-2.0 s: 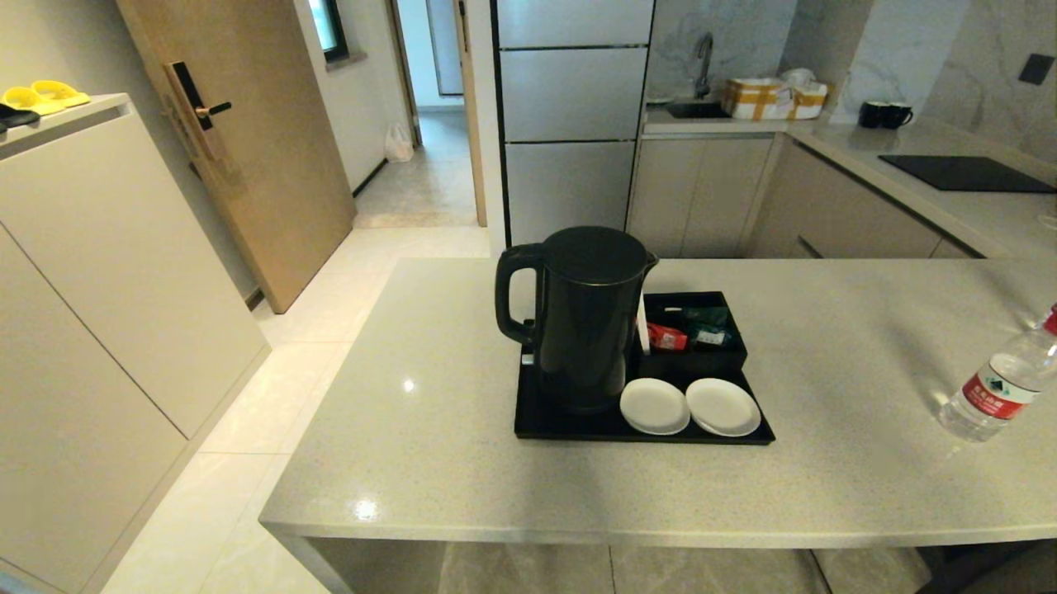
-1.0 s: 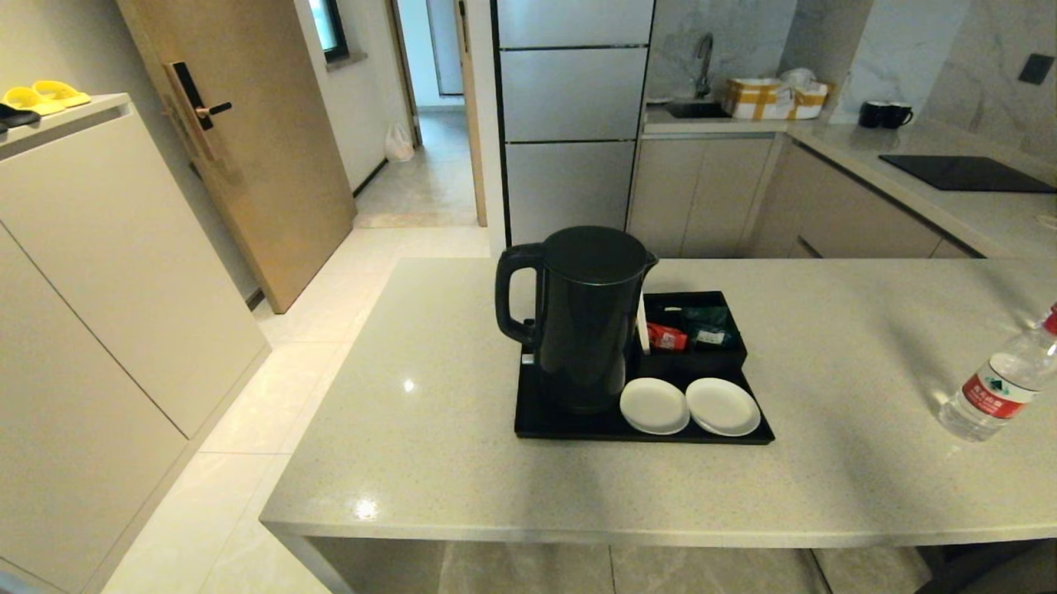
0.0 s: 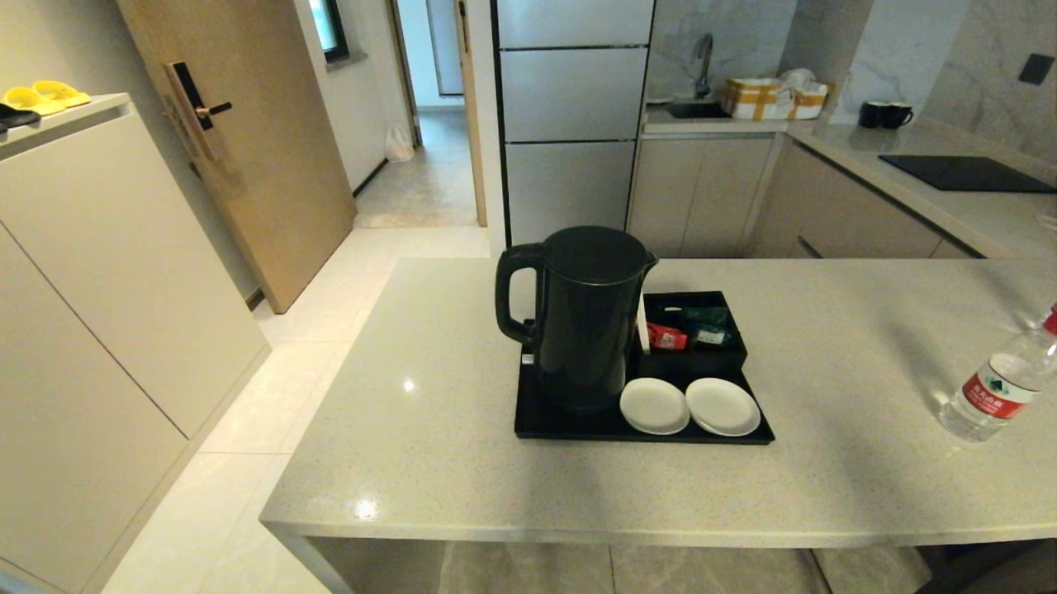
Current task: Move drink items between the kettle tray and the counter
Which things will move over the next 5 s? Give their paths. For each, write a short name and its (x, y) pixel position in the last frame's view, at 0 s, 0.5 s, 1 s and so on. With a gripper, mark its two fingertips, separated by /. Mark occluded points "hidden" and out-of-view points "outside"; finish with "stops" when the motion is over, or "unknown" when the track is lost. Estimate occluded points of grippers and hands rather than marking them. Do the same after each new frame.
clear water bottle with red cap: hidden hidden hidden (1045, 310) (1011, 309) (961, 309) (903, 309) (844, 311) (784, 312) (725, 313) (709, 315)
clear water bottle with red cap: (1004, 380) (1004, 380) (1007, 384) (962, 388) (896, 392) (822, 394) (746, 395) (669, 396) (593, 398) (516, 401) (496, 404)

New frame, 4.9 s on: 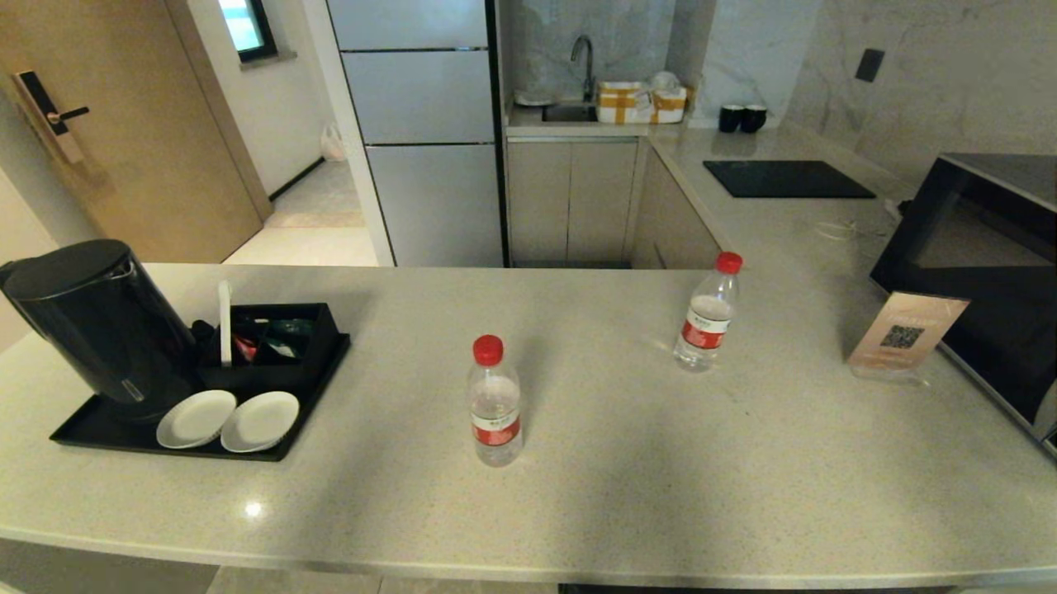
clear water bottle with red cap: (709, 315) (709, 315) (709, 315) (709, 315) (709, 315) (709, 315) (709, 315) (709, 315) (712, 314) (721, 309) (746, 288)
robot's right gripper: outside outside (884, 437)/(929, 424) (780, 300)/(840, 289) (731, 313)/(796, 300) (696, 325)/(761, 319) (678, 311)/(740, 305) (680, 298)/(740, 294) (678, 302)/(737, 297) (696, 297)/(727, 295) (716, 276)/(747, 275)

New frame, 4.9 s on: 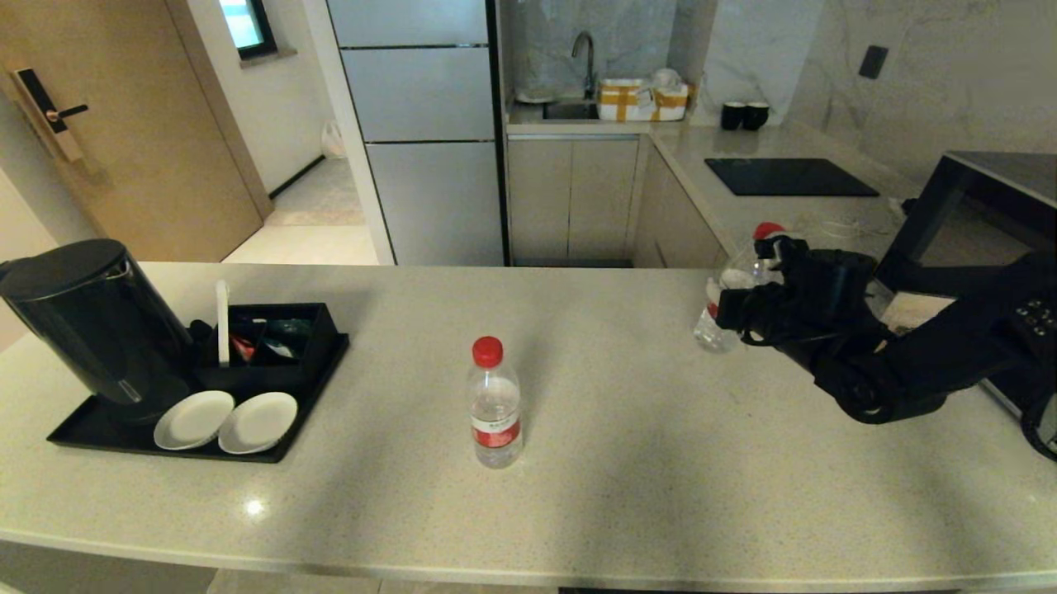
clear water bottle with red cap: (737, 290) (805, 272) (895, 313) (988, 359) (1055, 411) hidden hidden hidden hidden hidden hidden
clear water bottle with red cap: (496, 404) (496, 404) (496, 404) (496, 404) (496, 404) (496, 404) (496, 404) (496, 404) (496, 404) (520, 404) (587, 402)
robot's right gripper: (710, 279)/(741, 277) (774, 261)/(810, 260) (843, 259)/(887, 257) (973, 283)/(1036, 283) outside outside outside outside outside stops

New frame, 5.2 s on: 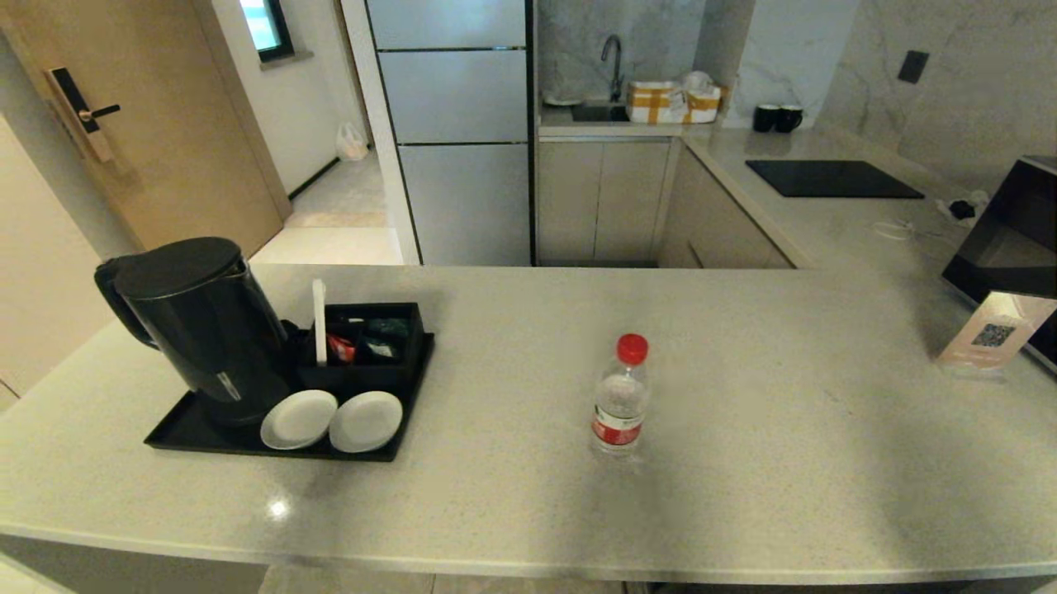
clear water bottle with red cap: hidden hidden hidden hidden hidden hidden hidden (969, 482) (773, 365) (727, 351) (737, 347)
clear water bottle with red cap: (621, 401) (700, 399) (779, 397) (856, 394) (927, 392) (990, 390) (996, 388) (996, 388) (996, 388) hidden hidden
robot's right gripper: outside outside outside outside outside outside outside (935, 435)/(981, 426) (733, 354)/(771, 349) (694, 326)/(730, 326) (716, 329)/(752, 329)

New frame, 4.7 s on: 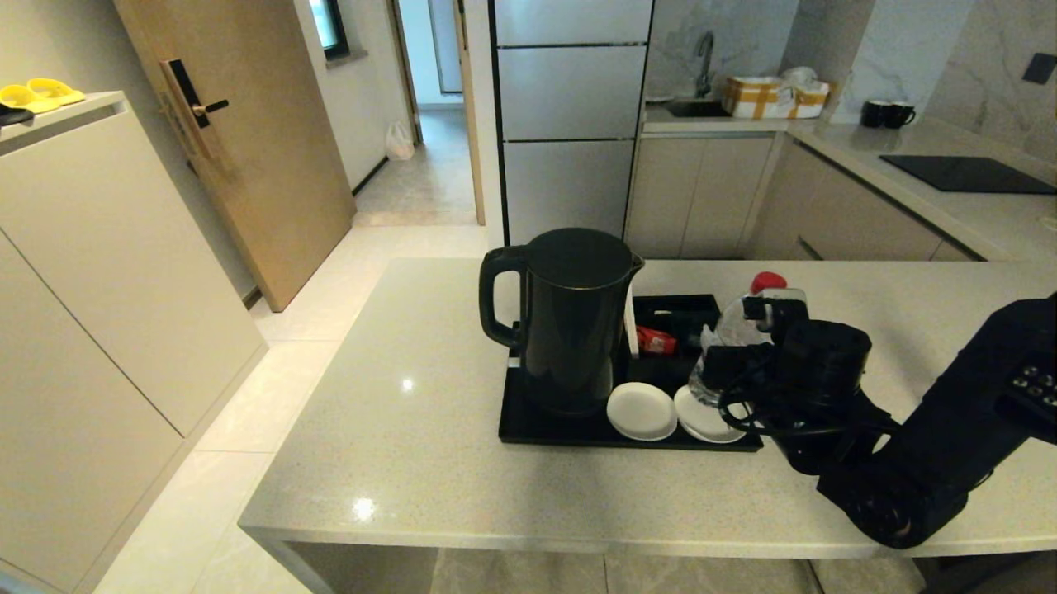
robot's right gripper: (705, 328)/(741, 327) (716, 335)/(751, 335) (710, 336)/(746, 336) (700, 339)/(736, 338) (696, 346)/(731, 345) (690, 351)/(735, 350) (681, 349)/(742, 346) (686, 356)/(757, 354) (709, 359)/(787, 357) (791, 379)/(887, 380) (918, 433)/(1013, 451)

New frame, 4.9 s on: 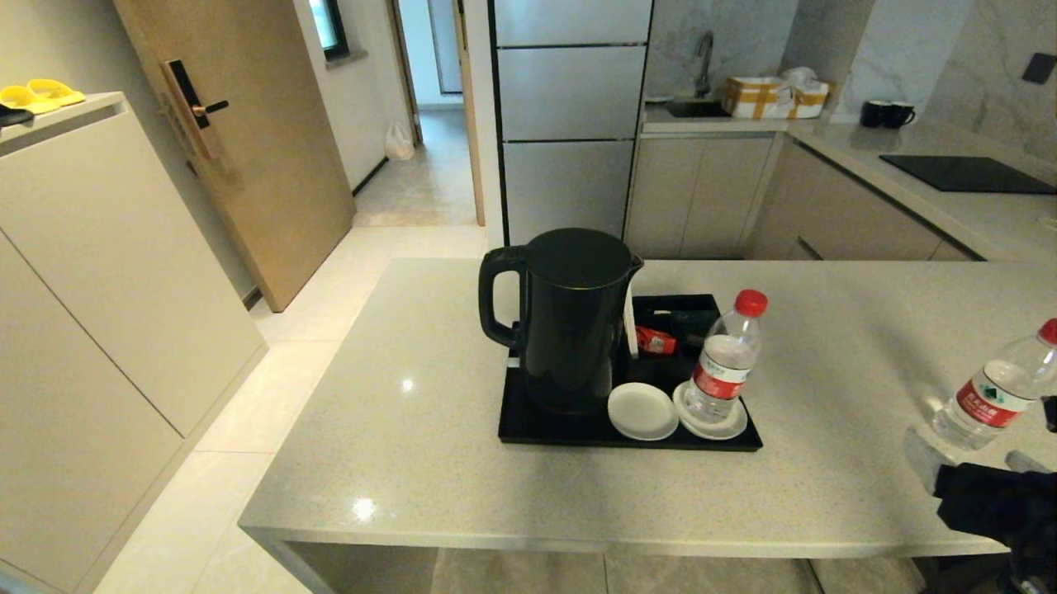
robot's right gripper: (900, 433)/(1005, 449) (1001, 446)/(1006, 447) (1020, 425)/(1023, 426) (1020, 419)/(1052, 432) (986, 414)/outside (969, 419)/outside (967, 414)/outside (974, 393)/outside (968, 378)/outside (955, 360)/(1054, 388) (949, 363)/(1016, 381)

